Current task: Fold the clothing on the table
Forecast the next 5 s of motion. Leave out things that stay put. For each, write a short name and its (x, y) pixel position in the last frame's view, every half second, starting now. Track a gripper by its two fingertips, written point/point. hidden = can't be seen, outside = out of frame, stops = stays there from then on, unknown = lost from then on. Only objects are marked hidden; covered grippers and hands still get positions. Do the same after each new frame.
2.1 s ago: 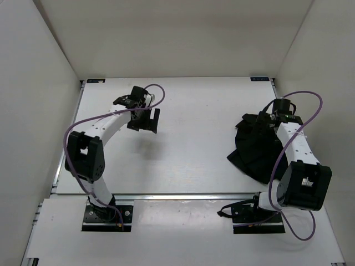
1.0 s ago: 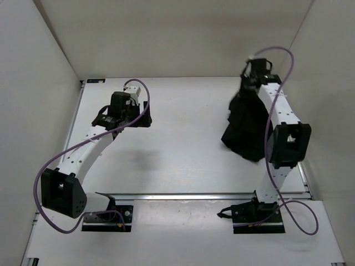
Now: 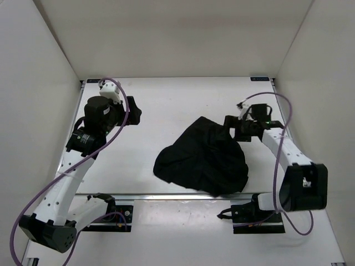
black pleated skirt: (204, 160) (209, 160) (213, 161) (211, 150) (202, 129) (194, 117) (189, 123) (190, 153) (189, 167) stops
robot's left gripper: (120, 111)/(141, 111) (164, 142)/(178, 148) (188, 157)/(198, 167) (188, 162)/(188, 162) (150, 100)/(150, 100) (147, 113)/(147, 113) (139, 78)/(139, 78) (147, 147)/(161, 149) (151, 123)/(166, 124) (151, 139)/(164, 139) (150, 145)/(163, 144)
robot's right gripper: (218, 138)/(232, 139) (217, 126)/(231, 125) (230, 138)/(230, 138) (235, 132)/(235, 132) (243, 97)/(243, 97) (235, 122)/(235, 122) (237, 87)/(237, 87) (222, 149)/(231, 151) (219, 123)/(230, 123) (215, 130)/(223, 130) (217, 132)/(219, 132)

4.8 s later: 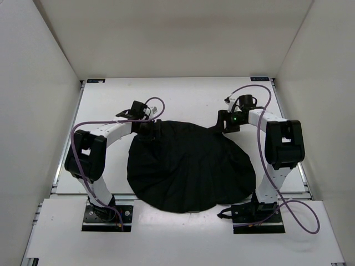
black pleated skirt: (189, 167) (188, 168) (189, 162) (189, 143) (185, 112) (182, 130) (182, 145) (186, 129) (186, 129) (186, 127) (179, 111)
robot's left gripper: (151, 143)/(164, 143) (148, 146)/(162, 145) (158, 144)/(158, 144) (153, 91)/(153, 91) (133, 72)/(133, 72) (149, 104)/(149, 104) (154, 114)/(157, 113) (149, 94)/(162, 90) (157, 100)/(167, 97) (163, 99)/(163, 99) (155, 69)/(156, 69)
robot's right gripper: (215, 132)/(223, 132) (215, 130)/(215, 130) (213, 127)/(213, 127) (223, 86)/(223, 86) (244, 79)/(244, 79) (222, 105)/(222, 105) (213, 107)/(213, 107) (214, 92)/(221, 94) (213, 93)/(221, 96) (213, 97)/(213, 97) (219, 66)/(219, 66)

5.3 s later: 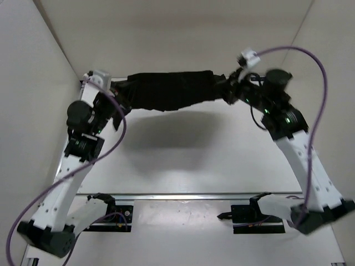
black pleated skirt: (169, 91) (179, 131) (183, 149) (183, 141) (185, 134) (185, 134) (185, 134) (186, 133) (200, 101) (185, 127) (176, 130)
robot's left gripper: (137, 80)/(138, 80) (138, 100)/(139, 101) (146, 118)/(147, 118) (152, 97)/(153, 97) (145, 96)/(159, 93) (145, 102)/(157, 97) (150, 103)/(159, 98) (157, 101)/(157, 101) (162, 74)/(162, 74) (158, 105)/(158, 105) (141, 126)/(141, 126)
robot's right gripper: (213, 84)/(213, 84) (228, 95)/(228, 95) (212, 121)/(212, 121) (211, 98)/(211, 98) (215, 93)/(226, 95) (203, 97)/(212, 97) (204, 97)/(212, 97) (210, 99)/(210, 99) (228, 66)/(228, 66) (213, 120)/(213, 120) (206, 120)/(206, 120)

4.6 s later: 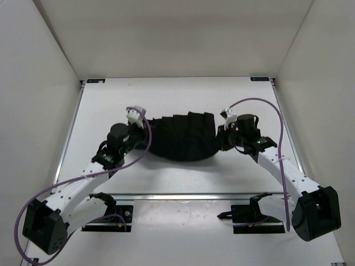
black pleated skirt: (180, 136) (175, 129) (183, 114) (191, 120) (200, 136) (198, 89) (176, 126) (170, 149) (169, 149) stops
robot's left gripper: (156, 127)/(156, 127) (144, 119)/(144, 119) (152, 58)/(152, 58) (162, 139)/(162, 139) (150, 122)/(150, 122) (157, 67)/(157, 67) (147, 123)/(147, 123) (141, 141)/(141, 141) (138, 155)/(138, 155) (126, 159)/(141, 152) (153, 135)/(153, 135)
robot's right gripper: (212, 143)/(212, 143) (205, 101)/(205, 101) (220, 62)/(220, 62) (216, 131)/(216, 131) (215, 132)/(215, 132) (229, 63)/(229, 63) (218, 136)/(218, 136) (202, 121)/(202, 121) (185, 116)/(185, 116) (183, 113)/(193, 110) (190, 101)/(190, 101)

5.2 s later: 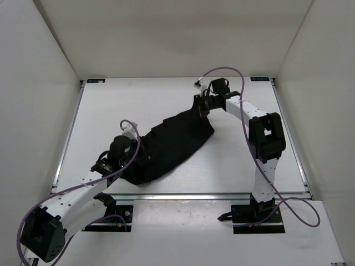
black pleated skirt: (166, 147) (167, 147) (169, 147) (179, 146) (179, 146) (179, 146) (179, 146) (180, 144) (187, 127) (178, 132) (173, 132)
robot's left gripper: (158, 151)/(158, 151) (153, 163)/(153, 163) (150, 157)/(150, 157) (156, 139)/(156, 139) (158, 123)/(162, 123) (153, 137)/(153, 137) (153, 147)/(153, 147) (160, 146)/(160, 146) (176, 141)/(176, 141) (179, 136)/(179, 136) (174, 135)/(174, 135)
robot's right gripper: (186, 118)/(186, 118) (185, 130)/(185, 130) (194, 131)/(194, 131) (207, 149)/(207, 149) (210, 128)/(223, 130) (216, 146)/(233, 148) (212, 149)/(227, 152) (215, 149)/(215, 149) (209, 109)/(209, 109) (179, 126)/(179, 126) (173, 133)/(173, 133)

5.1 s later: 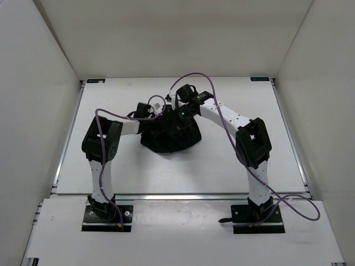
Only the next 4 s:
robot's left gripper: (172, 134)/(172, 134) (150, 118)/(152, 117) (145, 135)/(147, 134) (144, 128)/(145, 128) (145, 123)/(146, 123) (148, 127)/(149, 126) (169, 136)/(169, 136) (162, 143)/(166, 142) (129, 122)/(147, 119)
robot's right gripper: (171, 135)/(171, 135) (175, 120)/(175, 119) (158, 132)/(163, 131) (185, 106)/(185, 106) (160, 132)/(160, 132) (157, 133)/(157, 133) (184, 108)/(184, 108) (186, 114)/(189, 113) (207, 113)/(216, 111)

